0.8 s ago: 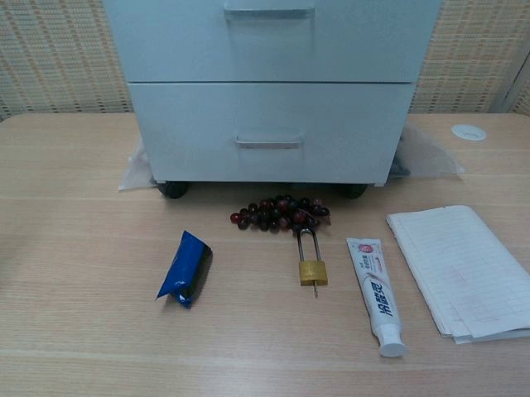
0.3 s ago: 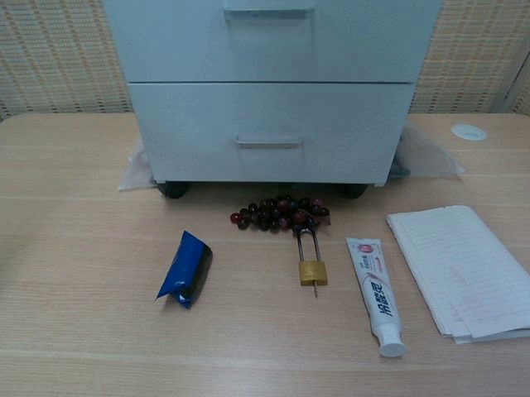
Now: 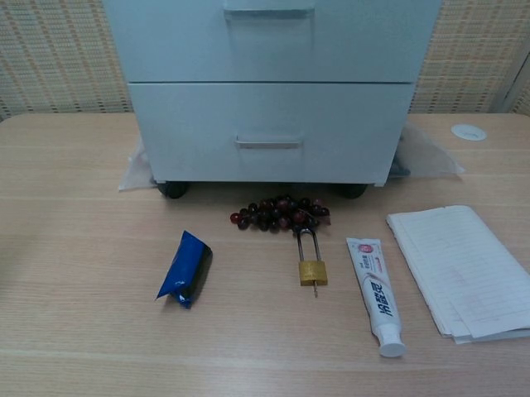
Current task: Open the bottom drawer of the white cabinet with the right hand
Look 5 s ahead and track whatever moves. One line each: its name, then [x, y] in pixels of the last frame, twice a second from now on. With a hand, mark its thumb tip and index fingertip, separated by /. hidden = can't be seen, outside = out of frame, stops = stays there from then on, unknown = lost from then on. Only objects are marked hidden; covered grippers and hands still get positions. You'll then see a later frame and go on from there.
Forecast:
white cabinet drawer with handle: [271, 131] [271, 131] [271, 131] [271, 131] [271, 131] [271, 133] [271, 136] [271, 145] [270, 153] [270, 162] [269, 171]
right robot hand: outside [479, 169]/[426, 96] [369, 163]/[323, 108] [342, 175]/[297, 121] [319, 186]/[276, 132] [317, 192]/[276, 140] [318, 198]/[277, 149] [324, 210]/[280, 165] [327, 225]/[279, 179] [329, 244]/[275, 195] [340, 246]/[278, 198]

